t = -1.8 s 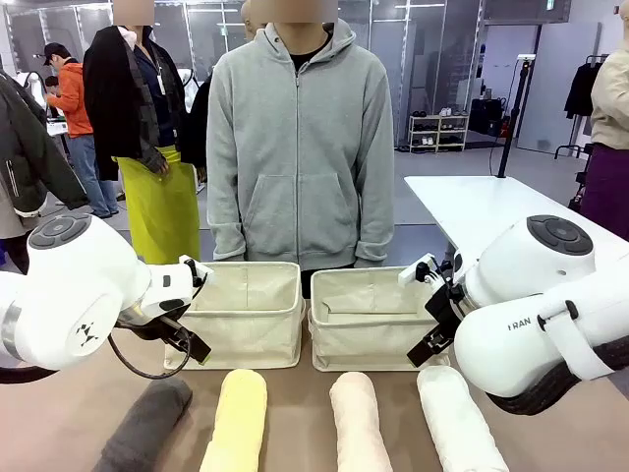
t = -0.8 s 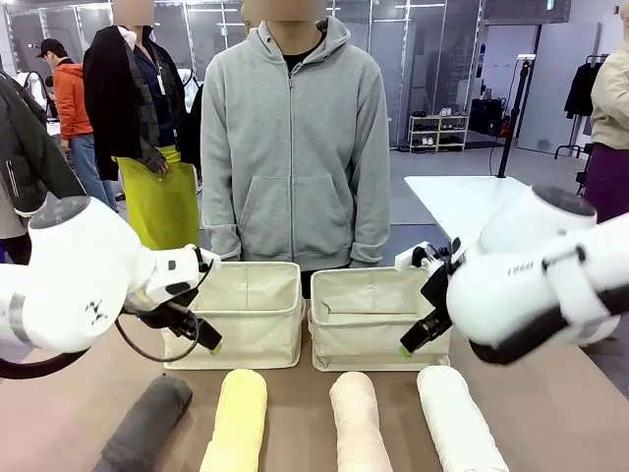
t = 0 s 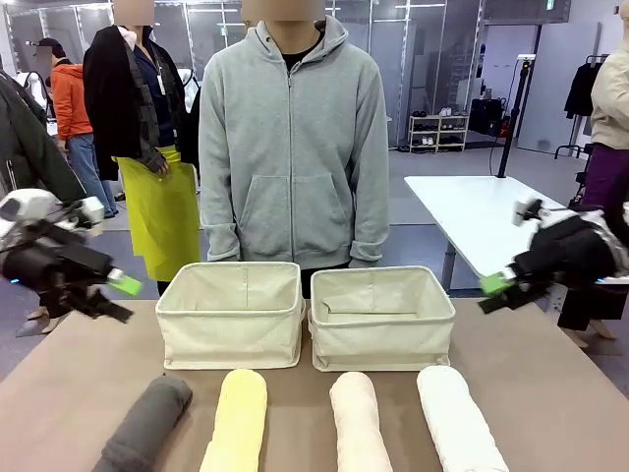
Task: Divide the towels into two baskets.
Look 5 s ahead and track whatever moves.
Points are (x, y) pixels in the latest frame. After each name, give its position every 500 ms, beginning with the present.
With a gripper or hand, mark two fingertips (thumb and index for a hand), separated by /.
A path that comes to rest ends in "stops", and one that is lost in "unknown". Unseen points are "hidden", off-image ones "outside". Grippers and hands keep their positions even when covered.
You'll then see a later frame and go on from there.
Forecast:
hand on the right: outside outside outside (346, 270)/(354, 279) (360, 263)/(375, 279) (374, 258)/(394, 283) (369, 254)/(390, 279) (363, 254)/(382, 278) (357, 253)/(375, 277) (353, 252)/(372, 278) (352, 255)/(371, 282)
robot's left gripper: (139, 293)/(133, 317) outside/(7, 337) outside outside stops
robot's right gripper: (479, 310)/(481, 288) (586, 326)/(598, 289) outside outside outside outside (618, 336)/(612, 299) (549, 353)/(516, 330) (503, 363)/(463, 352) (487, 392)/(444, 387) (470, 409)/(427, 405)

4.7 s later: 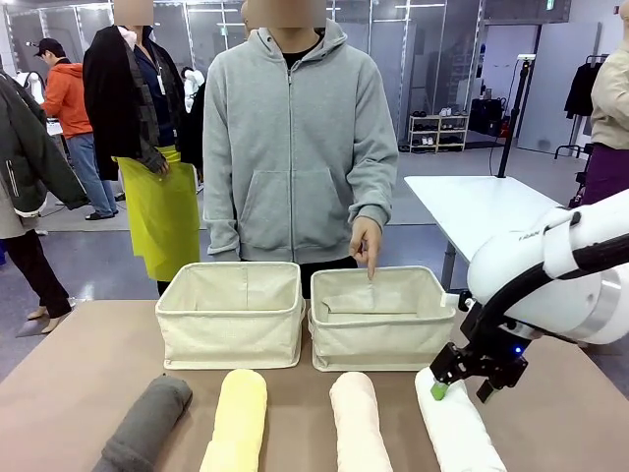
white rolled towel: (459, 430) (451, 433) (447, 435) (462, 415) (486, 366) (481, 349) (469, 334) (408, 277) (383, 277) (374, 290) (364, 308)
robot's right gripper: (480, 401)/(437, 396) (462, 415)/(425, 412) (444, 419)/(427, 418) (448, 403)/(429, 402) (465, 339)/(453, 351) (446, 331)/(446, 350) (444, 326)/(444, 345) (377, 258)/(382, 273) (359, 264)/(365, 276) (354, 286)/(362, 300) (352, 277)/(365, 301)

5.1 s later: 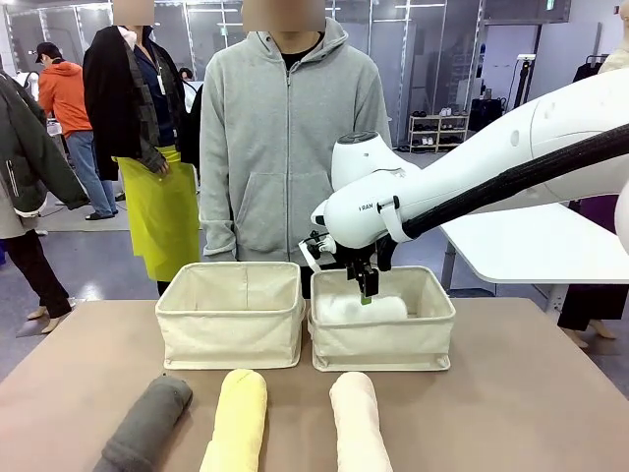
hand on the right: outside outside outside outside outside outside outside outside (347, 256)/(345, 265) (359, 249)/(371, 269) (365, 250)/(383, 276)
robot's right gripper: (352, 276)/(366, 301) (357, 270)/(370, 296) (355, 274)/(368, 300) (355, 274)/(368, 299) (387, 259)/(393, 285) (466, 299)/(468, 309) (578, 345)/(590, 328) outside stops

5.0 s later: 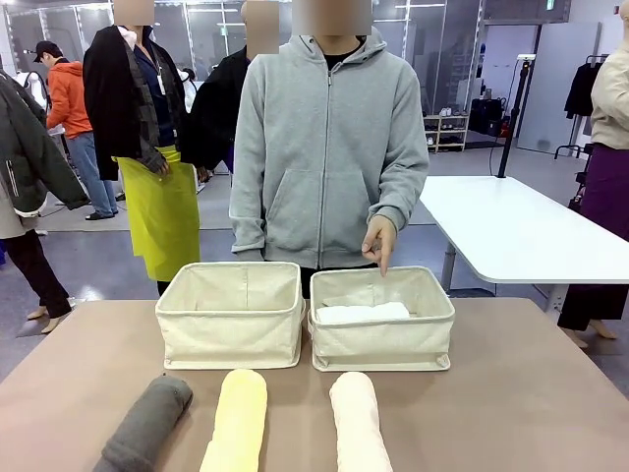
pale pink rolled towel: (360, 432) (360, 432) (360, 432) (360, 432) (360, 432) (362, 434) (363, 435) (374, 425) (406, 382) (427, 341) (426, 328)
hand on the right: (365, 250)/(383, 276) (363, 249)/(381, 275) (361, 253)/(380, 278) (357, 254)/(377, 279) (355, 254)/(375, 281) (354, 255)/(373, 281) (353, 255)/(372, 281) (353, 254)/(372, 277) (354, 244)/(369, 265) outside (355, 248)/(372, 267)
robot's right gripper: outside (551, 385)/(535, 352) (447, 390)/(409, 366) (411, 404)/(368, 387) (389, 411)/(345, 397) (375, 427)/(329, 417) (364, 436)/(336, 432) (362, 428)/(342, 425) (390, 378)/(372, 386) (404, 338)/(401, 355) (407, 338)/(405, 354)

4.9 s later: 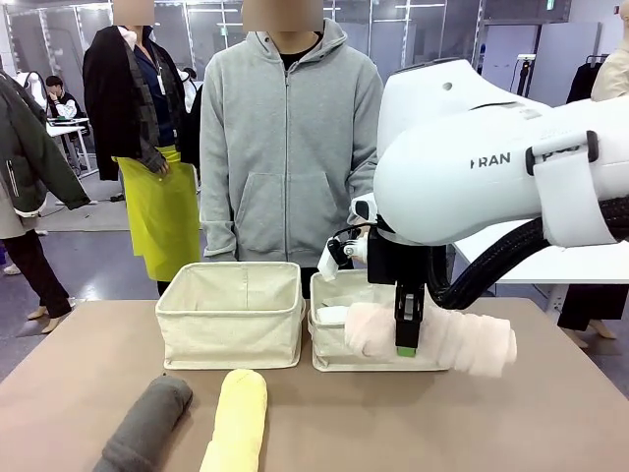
pale pink rolled towel: (430, 337) (409, 293) (389, 280) (379, 289) (376, 309) (372, 314) stops
robot's right gripper: (407, 338)/(405, 355) (388, 297)/(391, 312) (371, 272)/(375, 282) (363, 293)/(370, 307) (362, 295)/(371, 315) (360, 281)/(369, 305) (360, 287)/(369, 311) (360, 285)/(369, 309) (373, 267)/(381, 290) (448, 281)/(448, 290) (547, 322)/(561, 299)

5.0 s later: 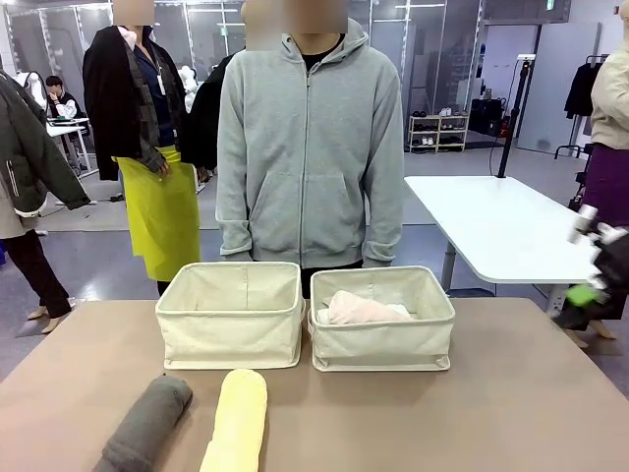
hand on the left: outside outside (260, 263)/(250, 272) (255, 248)/(246, 271) (254, 247)/(244, 273) (252, 247)/(241, 274) (246, 247)/(237, 274) (242, 247)/(234, 274) stops
robot's left gripper: outside outside outside outside outside outside (11, 336)/outside (69, 342)/(43, 361) (129, 368)/(95, 379) (147, 400)/(110, 406) (163, 428)/(124, 430)
robot's right gripper: (547, 322)/(561, 299) outside outside stops

